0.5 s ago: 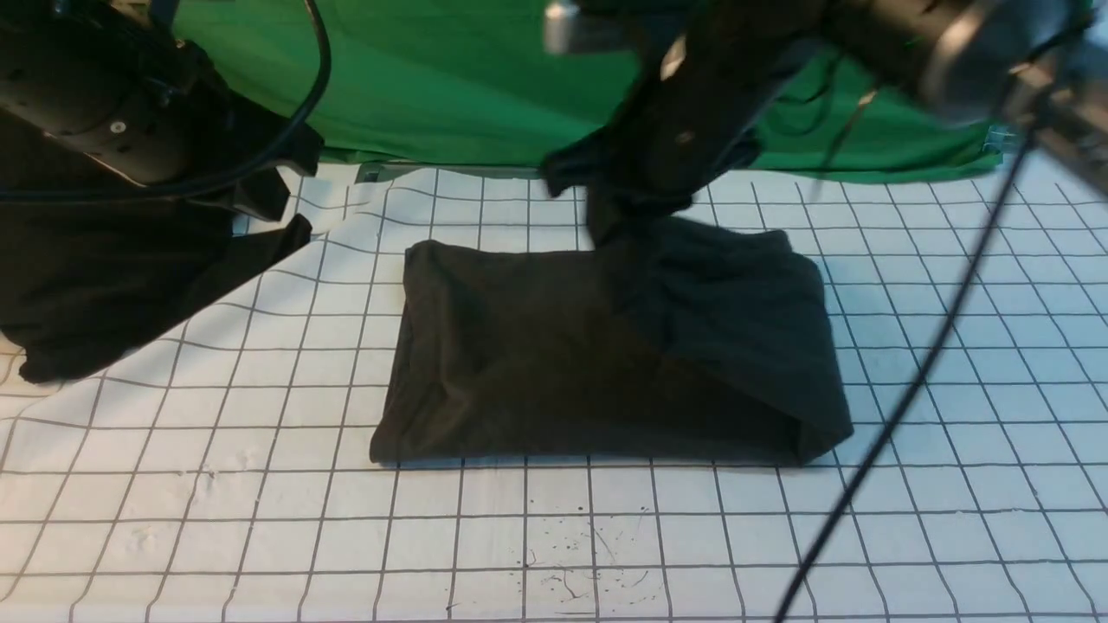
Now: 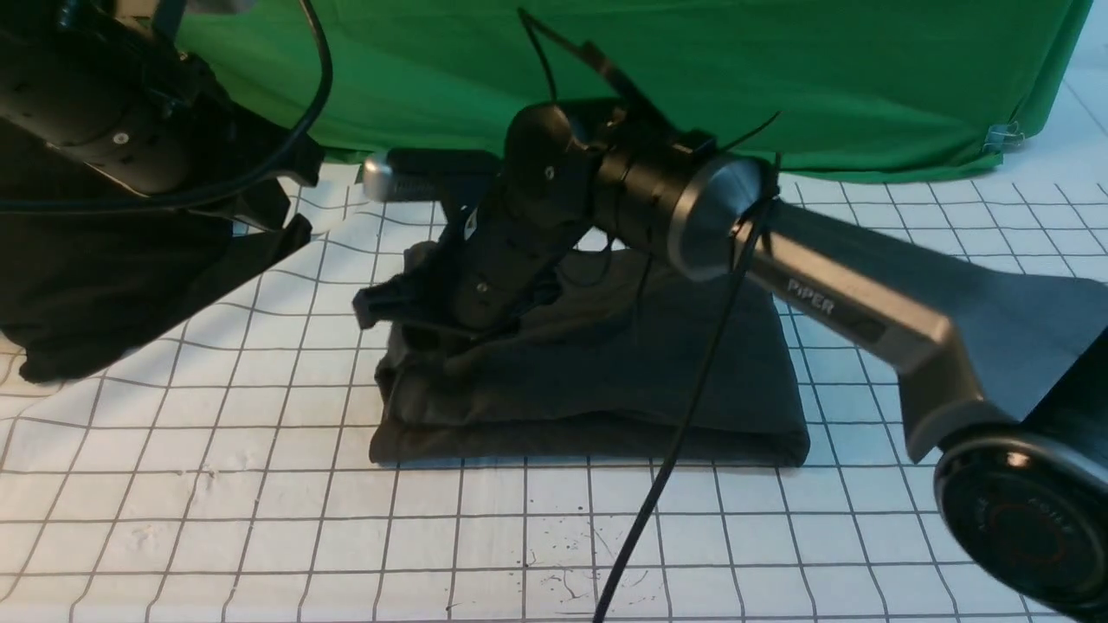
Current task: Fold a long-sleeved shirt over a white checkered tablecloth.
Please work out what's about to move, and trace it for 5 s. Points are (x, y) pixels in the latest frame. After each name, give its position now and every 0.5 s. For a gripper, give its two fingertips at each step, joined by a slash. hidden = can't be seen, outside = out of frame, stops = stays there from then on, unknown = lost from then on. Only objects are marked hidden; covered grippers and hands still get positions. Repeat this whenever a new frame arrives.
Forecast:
robot's left gripper: (275, 209)/(275, 209) (310, 218)/(310, 218) (508, 364)/(508, 364) (465, 423)/(465, 423) (446, 358)/(446, 358) (341, 440)/(341, 440) (399, 345)/(399, 345) (379, 351)/(379, 351) (94, 163)/(94, 163) outside outside
robot's right gripper: (398, 347)/(438, 342) (661, 186)/(673, 179) (744, 345)/(744, 345) (785, 477)/(785, 477) (759, 323)/(759, 323) (779, 431)/(779, 431) (781, 420)/(781, 420) (810, 308)/(810, 308) outside outside outside

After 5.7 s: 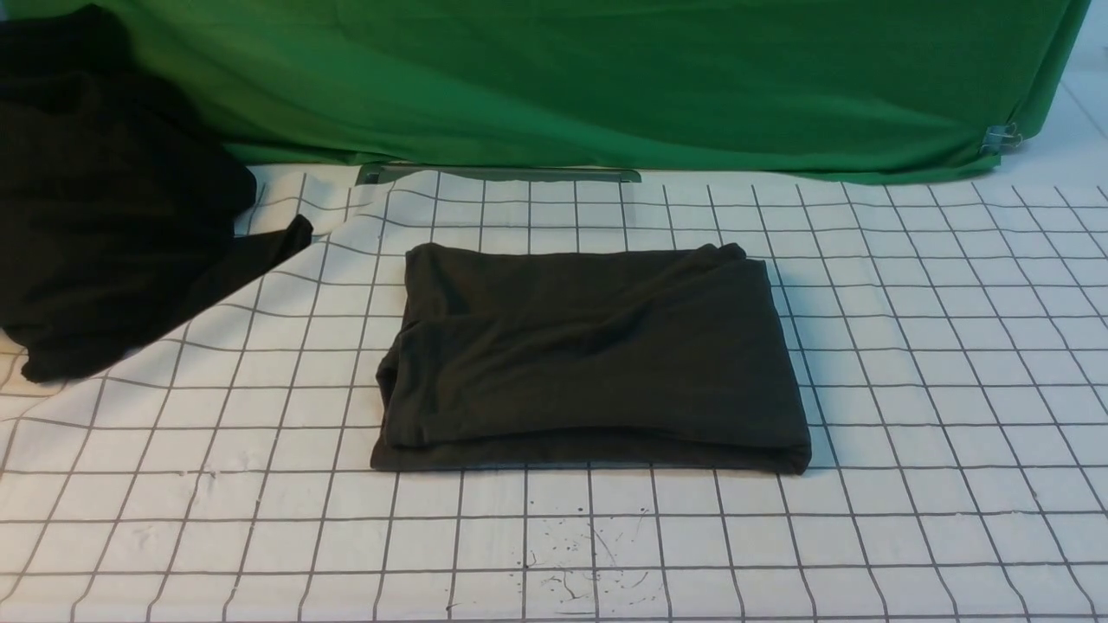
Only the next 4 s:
robot's left gripper: outside (27, 571)/(28, 571) stops

